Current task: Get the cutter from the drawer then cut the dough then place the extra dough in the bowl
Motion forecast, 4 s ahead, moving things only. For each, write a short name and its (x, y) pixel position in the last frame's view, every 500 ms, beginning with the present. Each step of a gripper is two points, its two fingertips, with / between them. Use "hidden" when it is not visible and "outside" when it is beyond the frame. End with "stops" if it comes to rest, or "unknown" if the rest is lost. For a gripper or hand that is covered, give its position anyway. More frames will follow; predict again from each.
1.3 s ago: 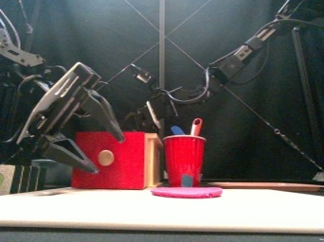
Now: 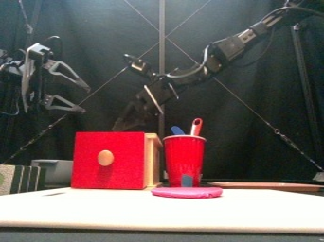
round metal cutter with handle: hidden hidden hidden hidden hidden hidden (115, 130) (148, 106) (223, 140)
robot's left gripper: (78, 109)/(84, 87) (81, 103)/(85, 85) (83, 95)/(84, 79) (80, 93)/(80, 76) (79, 91)/(78, 74) (78, 93)/(77, 75) (75, 97)/(75, 80) (73, 100)/(74, 83) (77, 96)/(80, 79)
robot's right gripper: (115, 121)/(115, 121) (121, 95)/(126, 104) (116, 114)/(121, 122) (116, 131)/(122, 136) (119, 144)/(123, 146) (116, 135)/(118, 137) (112, 108)/(115, 112) (149, 79)/(149, 84) (231, 119)/(227, 124)

